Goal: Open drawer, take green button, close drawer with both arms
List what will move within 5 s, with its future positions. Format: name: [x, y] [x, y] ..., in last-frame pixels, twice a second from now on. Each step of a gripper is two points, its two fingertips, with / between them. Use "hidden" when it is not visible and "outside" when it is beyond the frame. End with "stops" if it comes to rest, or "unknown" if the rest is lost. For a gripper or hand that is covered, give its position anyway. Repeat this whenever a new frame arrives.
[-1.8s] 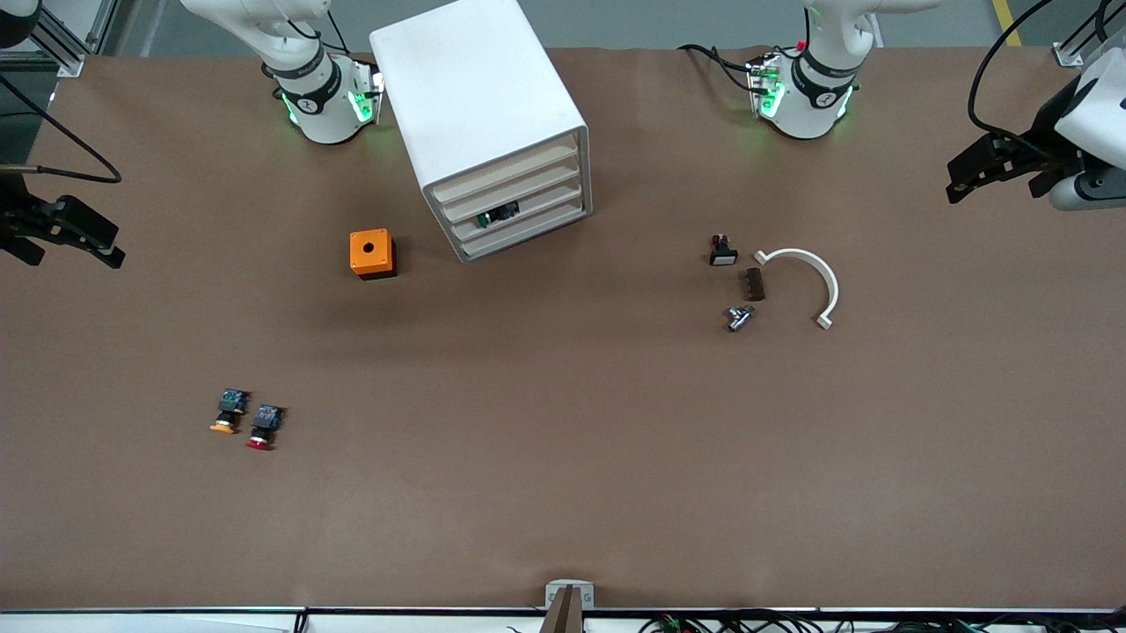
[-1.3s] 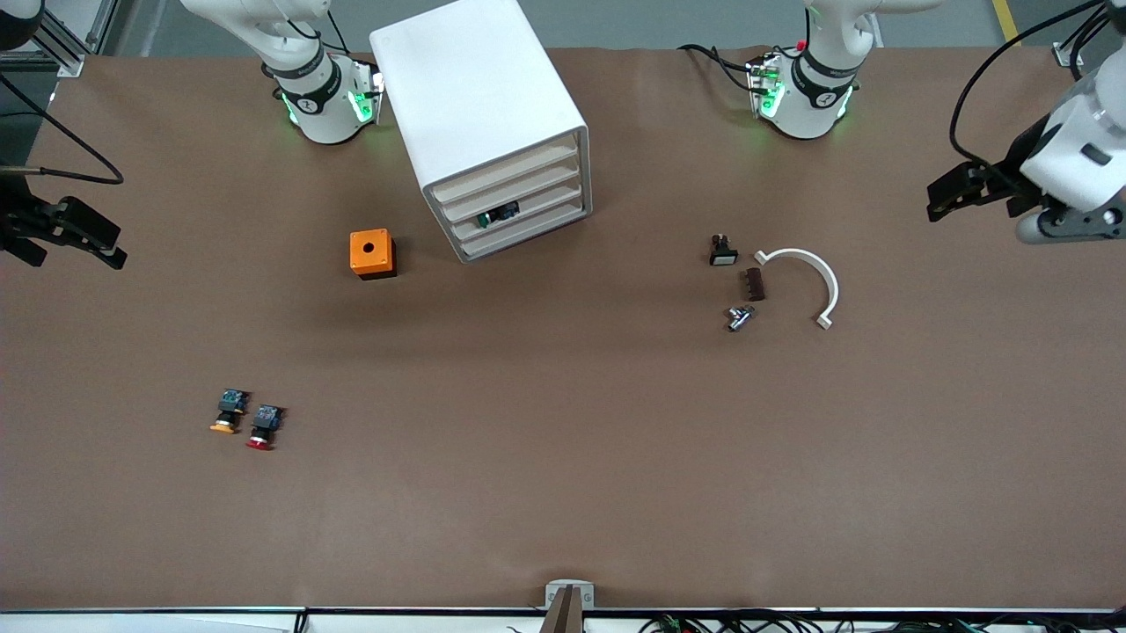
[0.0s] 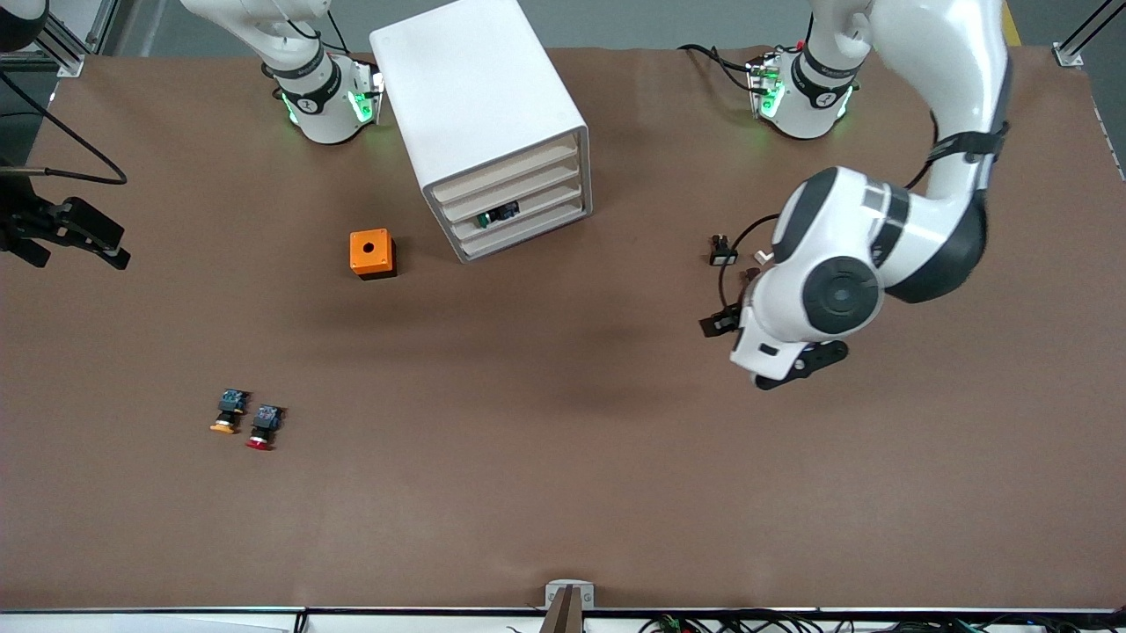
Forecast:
green push button: [496, 215] [496, 215] [496, 215] [496, 215] [496, 215] [496, 215] [496, 215] [496, 215] [504, 228] [514, 244] [525, 263]
white drawer: [496, 171] [496, 171] [496, 171] [496, 171] [496, 171] [496, 171] [496, 171] [496, 171] [503, 183] [511, 197] [520, 215]
robot's left gripper: [714, 321]/[766, 299] [673, 322]/[717, 291] [645, 321]/[680, 284] [615, 313]/[636, 268] [591, 296]/[599, 251] [568, 266]/[567, 229] [557, 221]/[556, 198] [553, 209]/[552, 190] [548, 199]/[547, 194] [561, 229]/[561, 224] [575, 254]/[575, 248]
robot's right gripper: [49, 261]/[123, 263] [50, 261]/[124, 263] [50, 261]/[124, 263] [50, 261]/[124, 263] [52, 260]/[126, 263] [53, 261]/[127, 263] [75, 272]/[145, 274] [106, 279]/[170, 282] [196, 275]/[251, 293] [260, 268]/[310, 296] [346, 269]/[389, 304]

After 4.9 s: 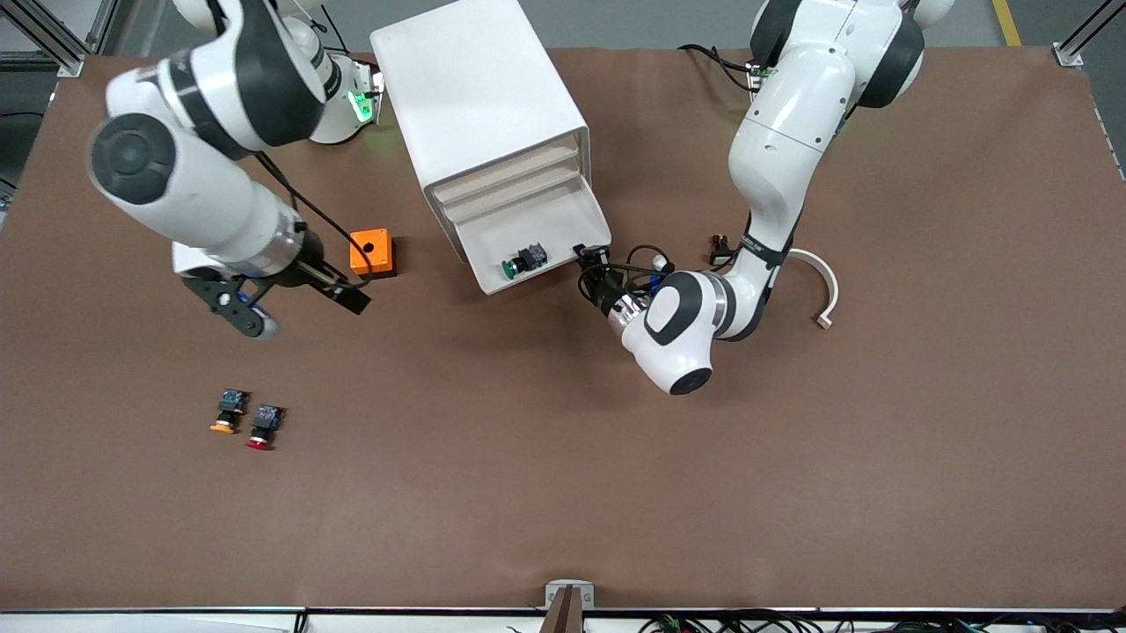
green push button: [524, 260] [526, 269] [526, 269] [526, 269] [526, 269] [504, 281] [465, 301] [415, 325] [303, 365] [296, 406] [301, 428]
robot's left gripper: [575, 252]/[575, 246] [585, 273]/[585, 257] [618, 321]/[618, 279] [682, 357]/[683, 306] [704, 362]/[720, 309] [716, 362]/[741, 312] [714, 359]/[749, 315] [667, 347]/[714, 320] [626, 336]/[678, 323] [601, 340]/[652, 331] [594, 328]/[645, 325]
robot's right gripper: [320, 268]/[364, 303] [413, 269]/[450, 306] [480, 261]/[511, 297] [509, 249]/[538, 282] [516, 255]/[535, 277] [521, 259]/[534, 273] [513, 263]/[527, 278] [409, 312]/[426, 326] [287, 358]/[307, 366] [288, 399]/[309, 402] [284, 424]/[305, 425]

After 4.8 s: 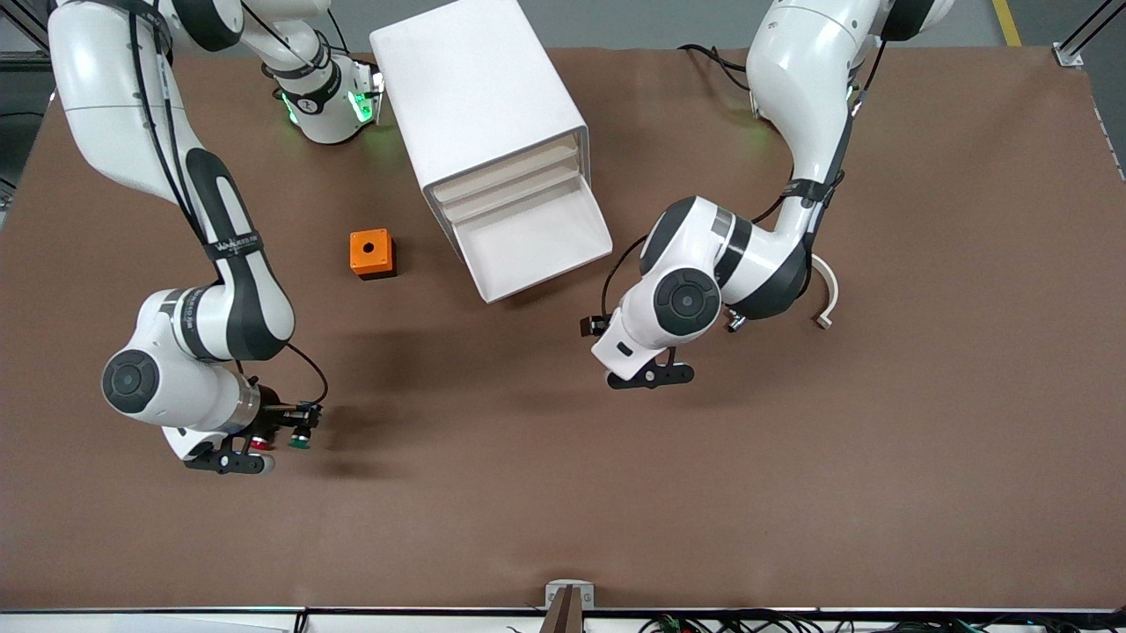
white drawer: [523, 222] [523, 222] [523, 222] [523, 222] [521, 218] [515, 210] [506, 191] [498, 174] stops
robot's left gripper: [594, 329]/[645, 325] [594, 330]/[644, 327] [583, 321]/[633, 320] [583, 322]/[632, 324] [573, 310]/[620, 311] [548, 284]/[594, 281] [524, 256]/[568, 248] [511, 227]/[554, 220] [510, 230]/[553, 221] [574, 319]/[618, 301] [662, 377]/[712, 359]
robot's right gripper: [290, 420]/[310, 421] [284, 428]/[304, 429] [266, 432]/[310, 434] [213, 435]/[263, 437] [148, 400]/[206, 400] [93, 317]/[155, 322] [74, 255]/[137, 263] [80, 247]/[141, 255] [64, 248]/[129, 254] [49, 248]/[120, 254] [49, 249]/[120, 254]

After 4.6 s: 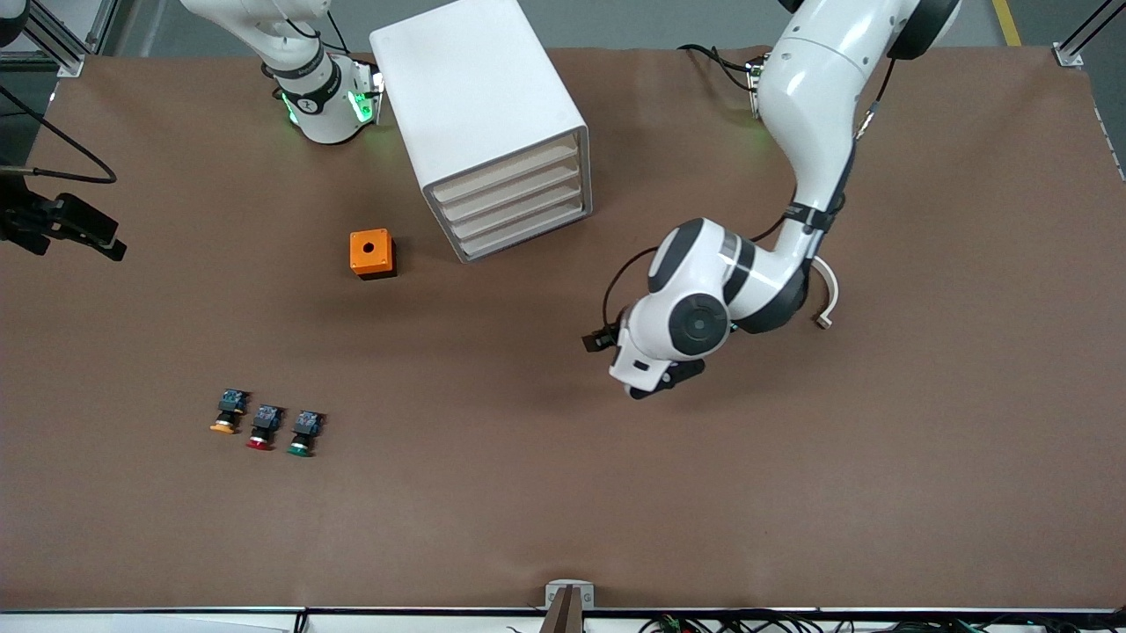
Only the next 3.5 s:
robot's left gripper: [596, 338]/[640, 320] [694, 388]/[745, 369] [790, 387]/[847, 363] [877, 324]/[944, 305] [940, 252]/[1016, 243] [948, 210]/[1023, 201] [932, 205]/[1007, 197] [933, 203]/[1008, 195]

